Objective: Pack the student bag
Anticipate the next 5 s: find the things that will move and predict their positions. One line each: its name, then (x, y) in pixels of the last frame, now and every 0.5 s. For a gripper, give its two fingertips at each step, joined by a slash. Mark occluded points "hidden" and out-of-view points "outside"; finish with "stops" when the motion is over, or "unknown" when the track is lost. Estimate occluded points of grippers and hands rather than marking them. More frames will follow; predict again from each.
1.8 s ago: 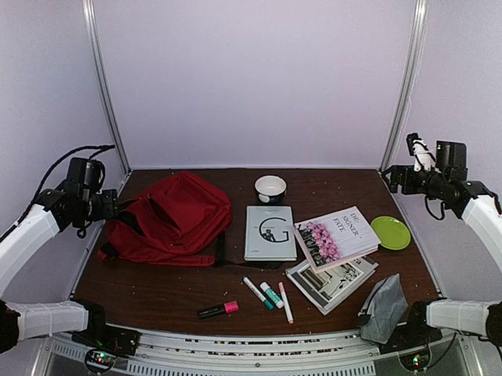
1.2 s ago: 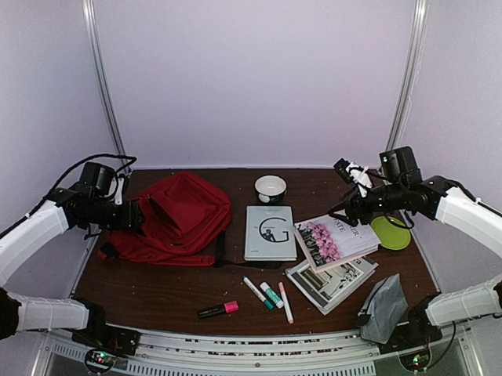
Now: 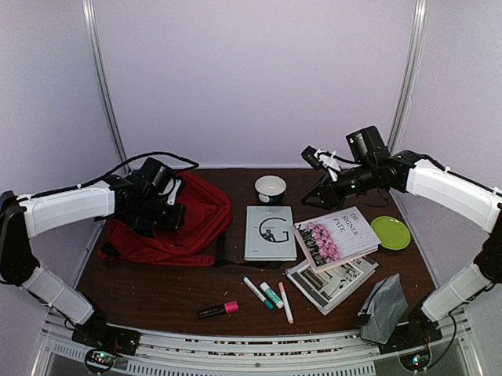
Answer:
red backpack: (169, 222) (169, 222) (169, 222) (169, 222) (178, 220) stops
robot's left gripper: (183, 223)/(183, 223) (132, 188)/(156, 184) (137, 228)/(161, 224) (161, 232)/(161, 232) (194, 195)/(194, 195) (187, 208)/(187, 208) (163, 225)/(187, 218) (137, 183)/(160, 191) (144, 198)/(155, 222) (151, 209)/(156, 230) (152, 210)/(152, 210)
robot's right gripper: (301, 202)/(306, 195) (273, 222)/(277, 215) (278, 225)/(283, 215) (279, 231)/(284, 221) (281, 232)/(285, 222) (245, 216)/(258, 209) (233, 229)/(247, 224) (233, 232)/(246, 227) (229, 236)/(242, 233) (228, 235)/(240, 232) (226, 235)/(238, 233)

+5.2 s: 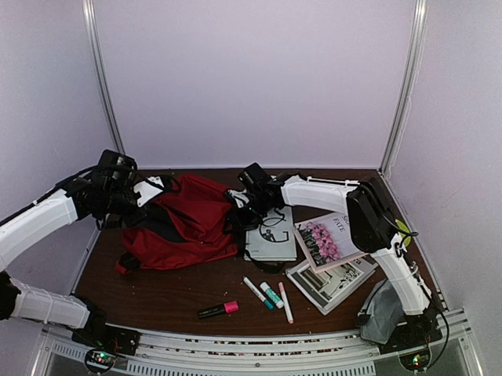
red backpack: (179, 224) (170, 238) (176, 241) stops
white book with pink flowers: (336, 238) (336, 238) (336, 238) (336, 238) (336, 238) (336, 239) (335, 239) (334, 240) (331, 242) (329, 239) (325, 238)
robot's left gripper: (150, 206)/(150, 206) (168, 215)/(168, 215) (173, 210)/(173, 210) (176, 197)/(189, 218) (230, 185)/(246, 192) (283, 208)/(298, 214) (285, 234)/(299, 241) (288, 239)/(302, 246) (287, 247)/(300, 253) (286, 248)/(299, 254) (280, 241)/(292, 250)
robot's right gripper: (224, 232)/(234, 231) (215, 210)/(216, 210) (226, 187)/(235, 186) (323, 155)/(334, 154) (373, 208)/(384, 207) (374, 233)/(384, 232) (368, 232)/(376, 233) (362, 226)/(368, 230) (358, 231)/(363, 236) (360, 229)/(361, 233) (364, 215)/(365, 217)

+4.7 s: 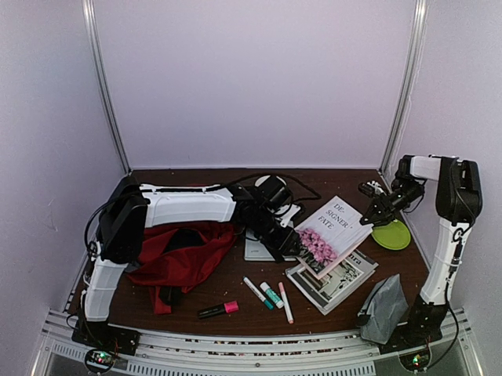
white book with pink flowers: (328, 237) (323, 239) (317, 242) (312, 245) (304, 243) (295, 222) (277, 170) (273, 165) (272, 159) (270, 153) (268, 151)
robot's left gripper: (286, 248)/(299, 254) (276, 218)/(290, 230) (262, 224)/(280, 242) (289, 225)/(299, 243) (298, 234)/(298, 242) (287, 217)/(287, 221) (261, 162)/(266, 167) (258, 157)/(263, 160) (258, 154)/(262, 156) (255, 150)/(263, 151) (255, 164)/(260, 164)
robot's right gripper: (362, 223)/(363, 227) (358, 216)/(359, 216) (347, 212)/(348, 208) (345, 226)/(345, 220) (342, 227)/(342, 221) (344, 215)/(344, 203) (322, 183)/(320, 176) (300, 164)/(302, 161) (293, 165)/(289, 167) (292, 159)/(288, 162) (287, 154)/(283, 157)

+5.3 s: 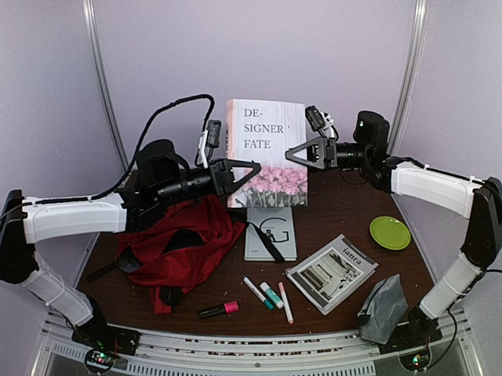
red backpack: (177, 243) (177, 243) (177, 243) (178, 242) (181, 241) (182, 241) (182, 242) (183, 243) stops
white book with pink flowers: (267, 154) (180, 154) (128, 191) (132, 227) (157, 253) (170, 266) (169, 262) (168, 258) (173, 255) (178, 252) (174, 250)
robot's left gripper: (254, 166)/(258, 166) (164, 155)/(171, 154) (115, 210)/(123, 209) (103, 238)/(110, 235) (132, 265)/(137, 262) (178, 274)/(183, 270) (172, 268)/(174, 262) (158, 273)/(160, 265) (161, 268)/(163, 260) (169, 252)/(174, 245) (142, 240)/(159, 232)
robot's right gripper: (286, 155)/(282, 159) (264, 177)/(272, 169) (199, 231)/(206, 212) (188, 238)/(193, 221) (179, 203)/(179, 202) (177, 182)/(178, 181) (190, 190)/(191, 190) (192, 202)/(193, 202) (189, 205)/(189, 204) (188, 205)/(188, 204) (188, 200)/(188, 200)

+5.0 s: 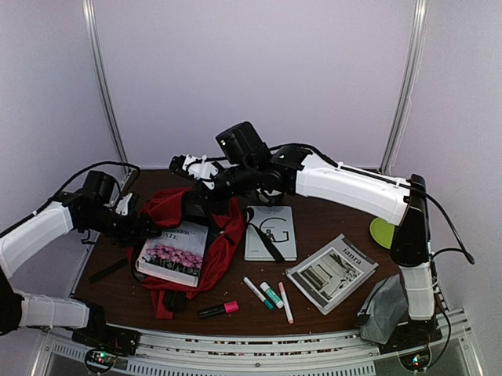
red backpack: (186, 244) (186, 244) (187, 244) (194, 238) (200, 233) (204, 233) (202, 238) (206, 237) (211, 235) (216, 234) (215, 233)
white book with pink flowers: (174, 250) (169, 251) (171, 251) (181, 240) (190, 231) (192, 228) (182, 235) (189, 237) (197, 238) (205, 239) hidden
robot's left gripper: (144, 241)/(160, 233) (130, 245)/(140, 242) (149, 279)/(149, 279) (163, 271)/(163, 271) (182, 256)/(182, 256) (176, 234)/(176, 234) (161, 256)/(161, 256) (181, 262)/(181, 262) (202, 248)/(202, 248) (163, 236)/(177, 242) (184, 238)/(203, 269)
robot's right gripper: (187, 201)/(188, 200) (188, 198)/(189, 198) (187, 194)/(187, 194) (185, 198)/(185, 197) (186, 198)/(186, 197) (188, 194)/(188, 194) (178, 200)/(178, 199) (171, 205)/(171, 204) (184, 211)/(184, 211) (228, 215)/(231, 203) (257, 231)/(263, 220)

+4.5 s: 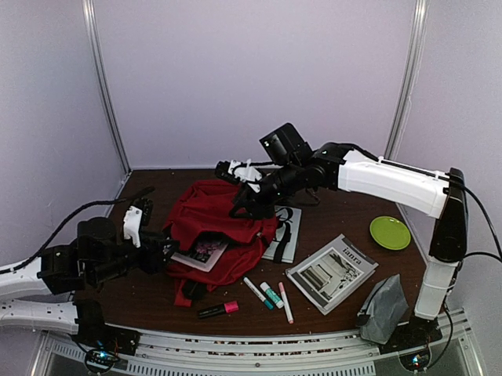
red backpack: (217, 233) (215, 233) (213, 232) (212, 231) (195, 239) (184, 252) stops
white book with pink flowers: (206, 239) hidden hidden hidden (183, 248) (175, 261) (174, 260) (172, 260) (172, 261) (172, 260) (170, 252)
black highlighter with pink cap: (218, 309) (218, 309) (218, 309) (218, 309) (224, 312) (233, 316) stops
robot's left gripper: (164, 236)/(179, 243) (185, 239)/(203, 270) (191, 257)/(197, 286) (191, 254)/(191, 254) (173, 208)/(173, 208) (159, 217)/(159, 217) (158, 197)/(159, 197) (155, 193)/(155, 193) stops
robot's right gripper: (231, 215)/(234, 204) (259, 233)/(266, 221) (266, 242)/(277, 228) (250, 237)/(258, 229) (225, 210)/(233, 202) (252, 236)/(251, 223) (204, 268)/(201, 248) (192, 280)/(187, 261) (199, 280)/(194, 265) (197, 286)/(193, 274) (193, 268)/(193, 267)

